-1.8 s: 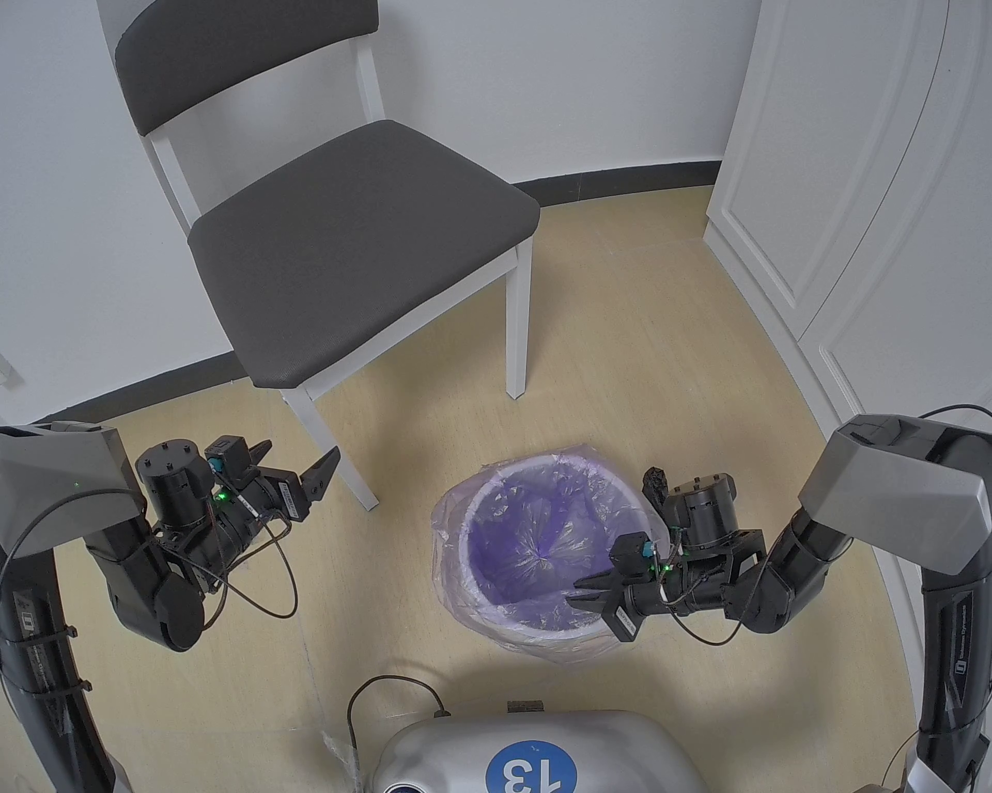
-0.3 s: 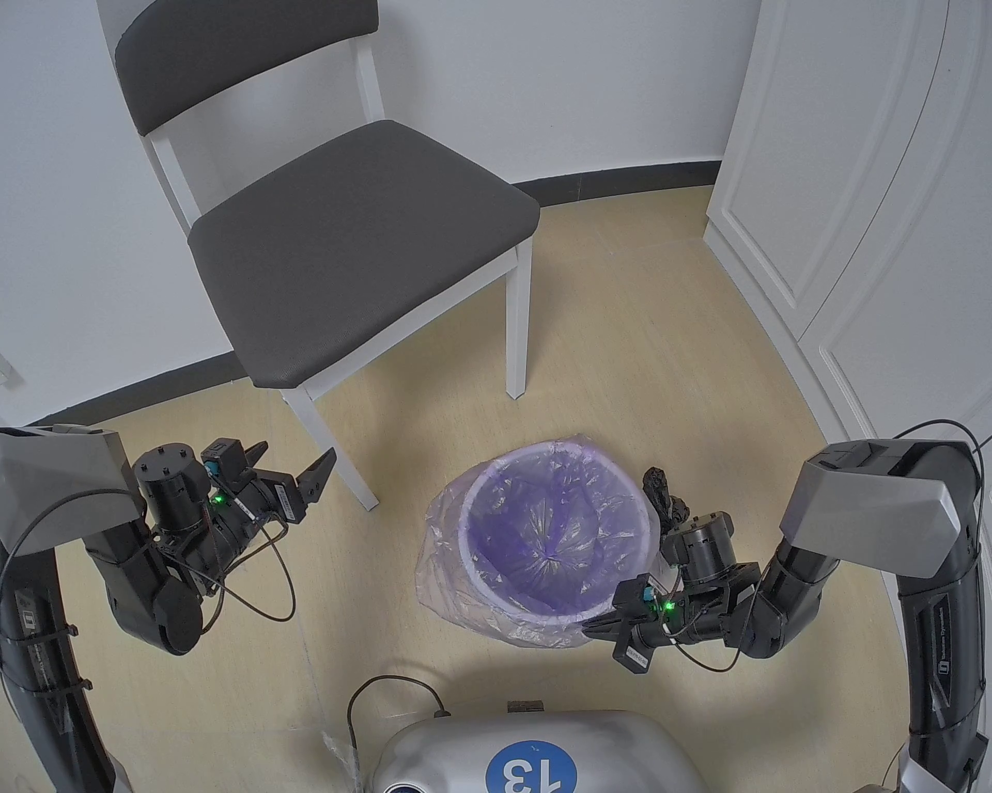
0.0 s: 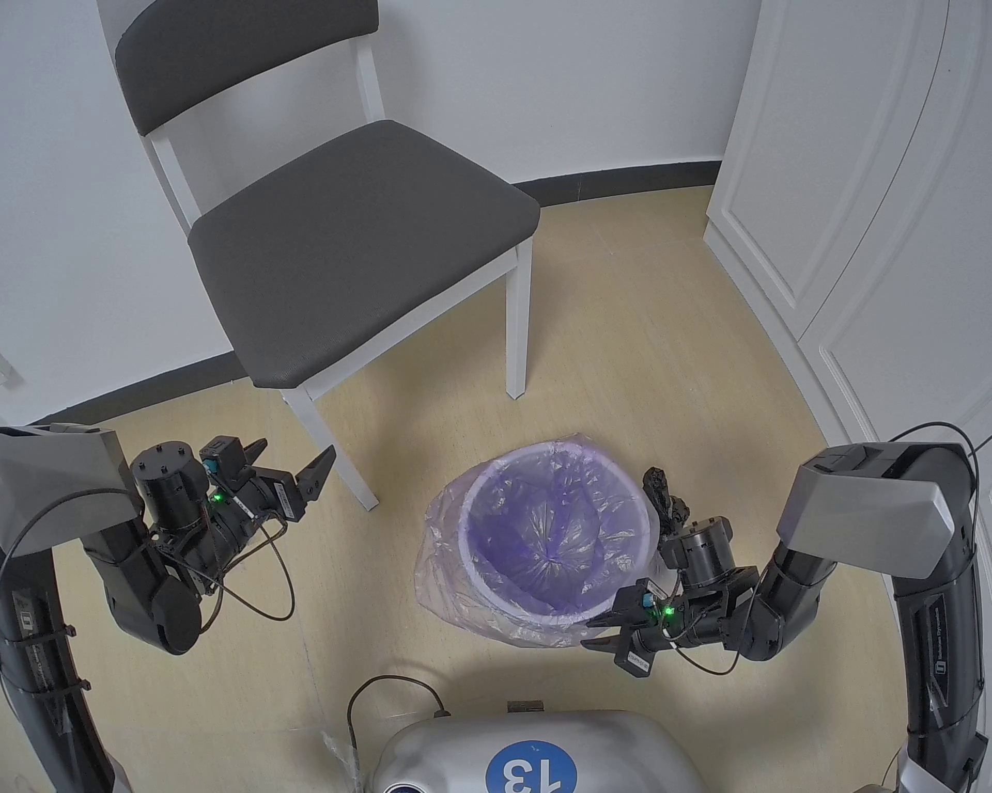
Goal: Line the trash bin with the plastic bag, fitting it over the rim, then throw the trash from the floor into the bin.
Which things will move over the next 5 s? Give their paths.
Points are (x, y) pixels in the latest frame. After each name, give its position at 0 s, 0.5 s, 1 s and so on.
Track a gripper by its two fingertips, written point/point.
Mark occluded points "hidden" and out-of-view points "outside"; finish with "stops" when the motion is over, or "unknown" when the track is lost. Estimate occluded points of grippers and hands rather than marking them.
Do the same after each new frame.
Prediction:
robot's left gripper: (269, 444)/(334, 455) (268, 435)/(334, 447) (267, 420)/(335, 436) (297, 435)/(371, 458) (316, 471)/(397, 494) (324, 481)/(404, 504) (334, 493)/(415, 518) (345, 504)/(426, 531) (355, 512)/(437, 542) (358, 515)/(439, 546) (361, 521)/(442, 553)
robot's right gripper: (582, 648)/(591, 623) (600, 685)/(620, 615) (665, 633)/(694, 560) (677, 518)/(727, 475) (648, 533)/(700, 500) (633, 554)/(684, 522) (674, 518)/(726, 488) (664, 514)/(716, 491) (650, 518)/(702, 504) (642, 506)/(695, 499) (667, 503)/(672, 502)

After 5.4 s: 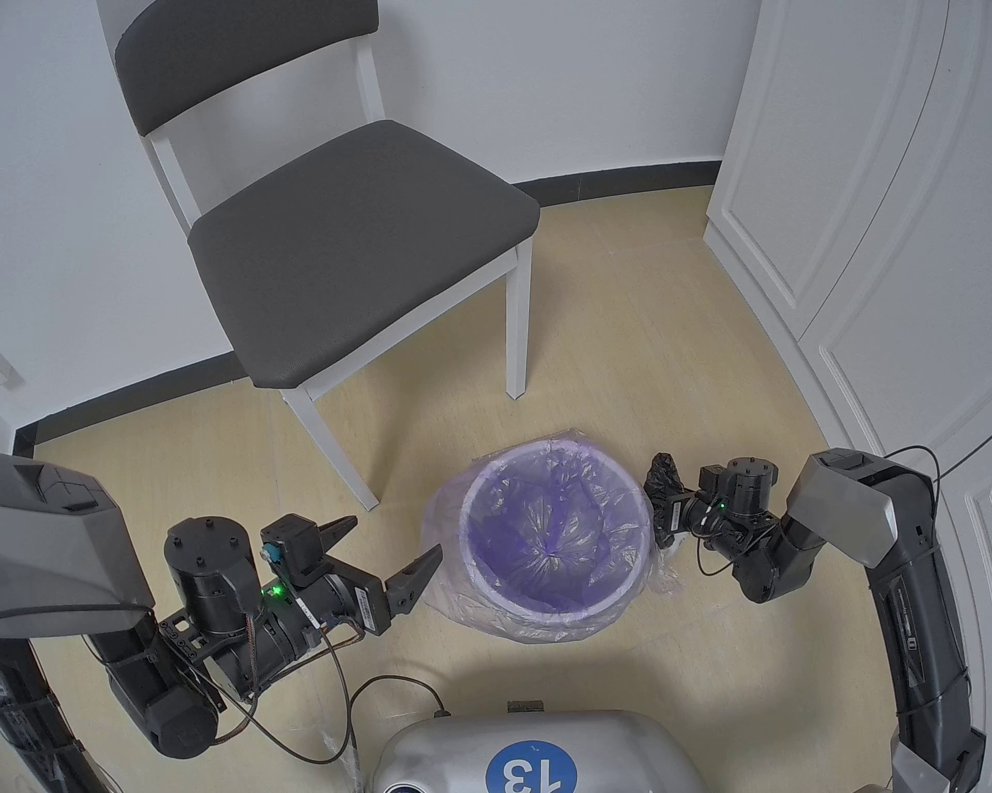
crumpled black trash bundle: (663, 502) (663, 489) (690, 431) (652, 426) (601, 469) (567, 508) (570, 530) (570, 529) (569, 529) (569, 528) (561, 538)
robot's left gripper: (358, 526)/(440, 558) (361, 536)/(442, 569) (344, 516)/(427, 542) (327, 505)/(414, 536) (292, 424)/(384, 470) (263, 417)/(348, 474) (266, 450)/(355, 515) (278, 462)/(365, 527) (282, 470)/(368, 535) (286, 478)/(371, 543) (289, 483)/(373, 548)
robot's right gripper: (667, 487)/(669, 487) (667, 478)/(670, 478) (711, 399)/(714, 398) (681, 357)/(685, 356) (618, 452)/(622, 451) (583, 482)/(587, 480) (584, 504)/(588, 502) (555, 515)/(559, 513) (556, 523)/(560, 522) (572, 514)/(576, 513) (558, 535)/(561, 534)

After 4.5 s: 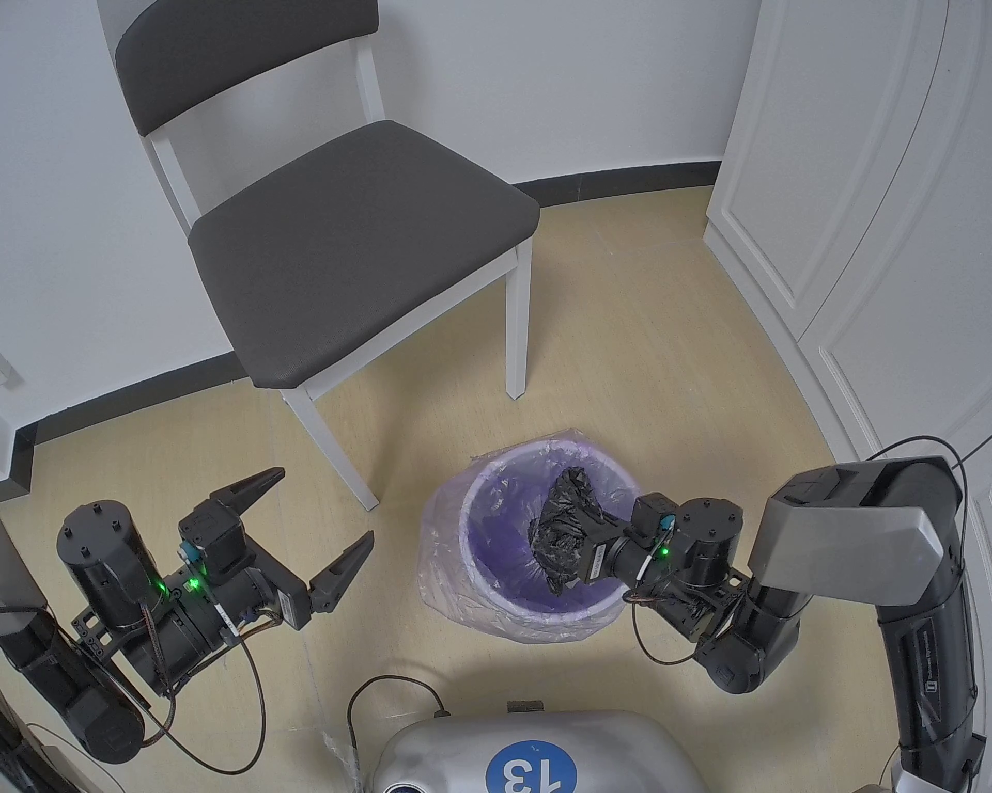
crumpled black trash bundle: (569, 528) (561, 538) (553, 547) (546, 555) (543, 561) stops
robot's left gripper: (286, 478)/(371, 543) (289, 483)/(373, 548) (290, 484)/(373, 550) (292, 485)/(376, 551) (293, 489)/(376, 555) (299, 495)/(382, 562) (301, 496)/(383, 563) (328, 535)/(404, 579) (383, 506)/(448, 525) (383, 522)/(439, 534) (410, 486)/(465, 505)
robot's right gripper: (572, 514)/(576, 513) (558, 535)/(561, 534) (562, 524)/(565, 523) (531, 536)/(595, 522) (592, 495)/(659, 472) (660, 502)/(717, 471) (644, 520)/(698, 492) (658, 529)/(713, 509) (732, 487)/(788, 482) (743, 451)/(803, 444) (729, 453)/(789, 443)

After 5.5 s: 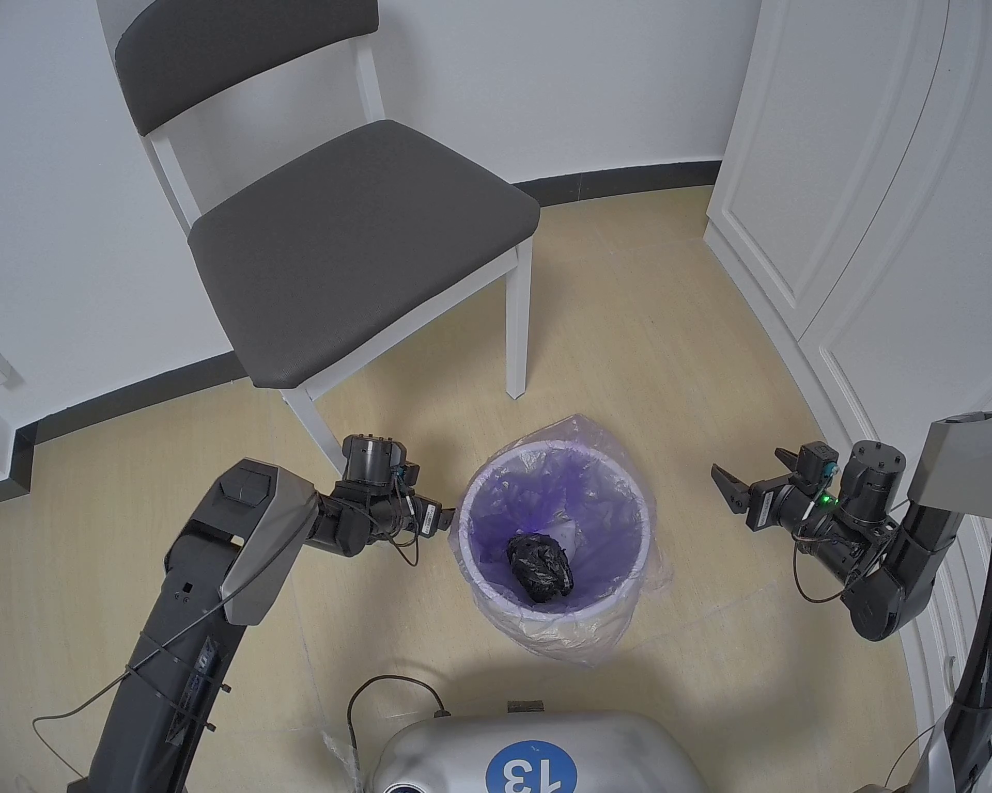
robot's left gripper: (404, 494)/(456, 515) (382, 494)/(440, 518) (365, 461)/(436, 492) (367, 445)/(443, 478) (368, 448)/(446, 481) (358, 431)/(440, 466) (225, 354)/(312, 373) (45, 399)/(102, 413) outside outside outside
robot's right gripper: (714, 468)/(774, 454) (689, 450)/(750, 435) (645, 462)/(704, 447) (641, 486)/(695, 472) (625, 513)/(677, 496) (676, 478)/(731, 463) (789, 375)/(849, 370) (937, 348)/(984, 352) outside outside outside

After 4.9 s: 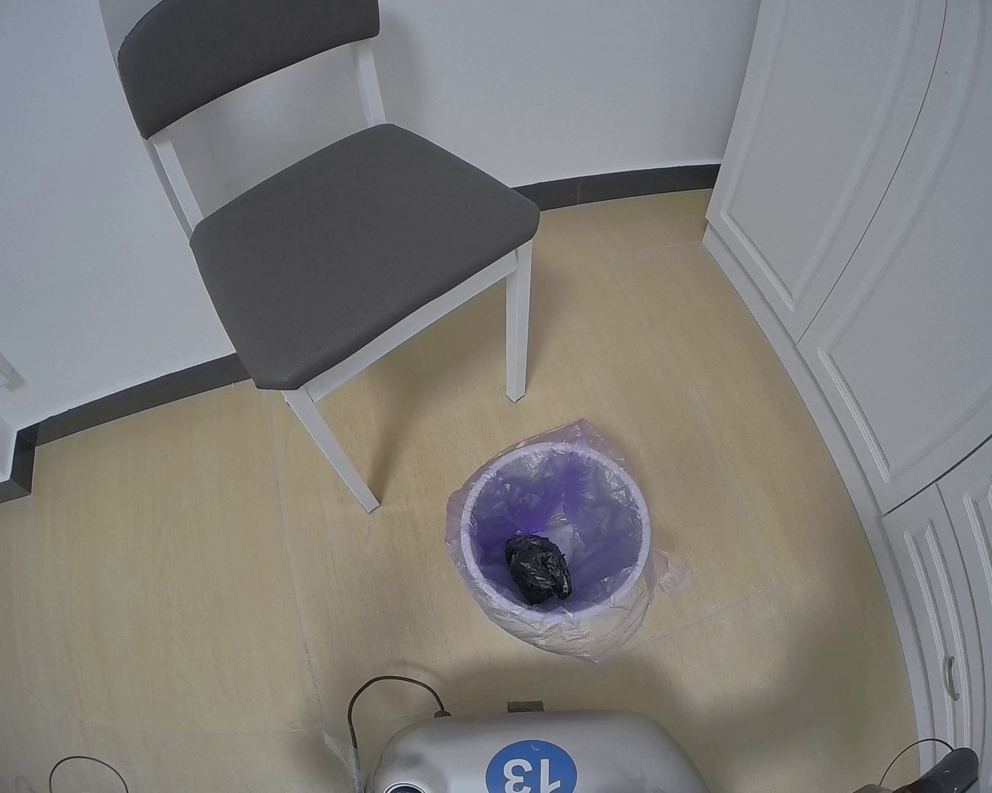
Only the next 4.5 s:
robot's left gripper: outside outside outside outside/(0, 613) (25, 655)/(82, 668) (52, 665)/(123, 702) stops
robot's right gripper: outside outside outside outside (976, 624)/outside (963, 636)/outside (937, 663)/outside (936, 663)/(988, 630) stops

